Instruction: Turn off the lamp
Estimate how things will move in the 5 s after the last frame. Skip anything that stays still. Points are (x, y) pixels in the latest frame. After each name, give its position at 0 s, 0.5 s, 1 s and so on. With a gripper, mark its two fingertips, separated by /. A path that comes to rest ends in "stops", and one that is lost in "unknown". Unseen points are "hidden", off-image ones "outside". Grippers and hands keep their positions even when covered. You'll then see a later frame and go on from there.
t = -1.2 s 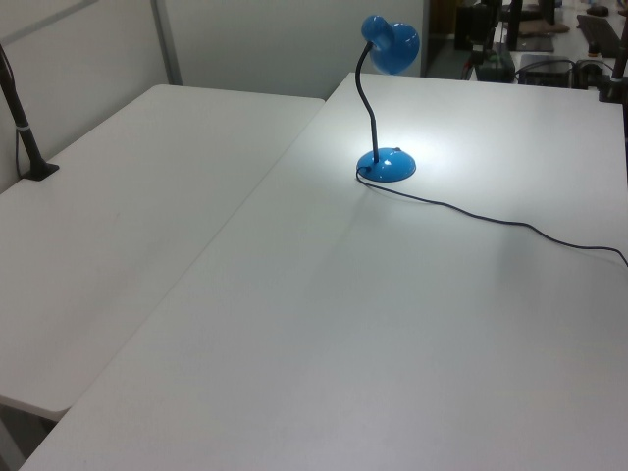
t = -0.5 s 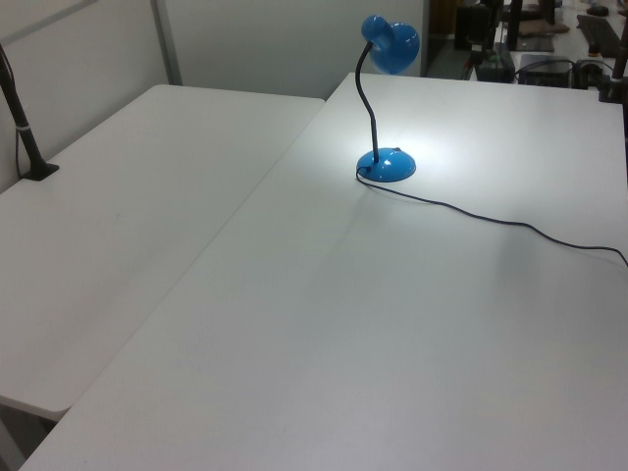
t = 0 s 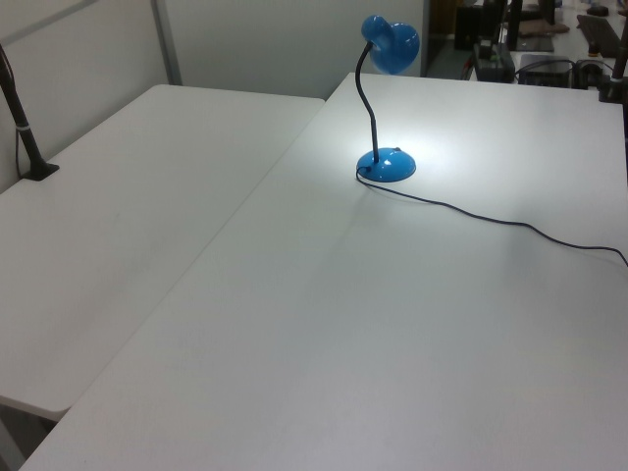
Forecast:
gripper: (492, 44)/(484, 59) (509, 47)/(508, 61) (471, 102)/(468, 105) (438, 128)/(438, 128) (417, 136)/(417, 136) (400, 145)/(400, 145) stops

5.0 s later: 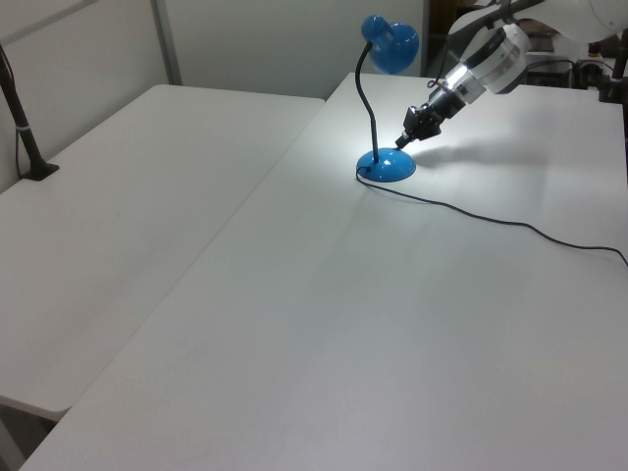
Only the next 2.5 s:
gripper: (399, 146)/(398, 146) (397, 148)/(397, 148) (408, 143)/(407, 143) (490, 114)/(488, 114) (542, 52)/(535, 57) (522, 26)/(510, 35)

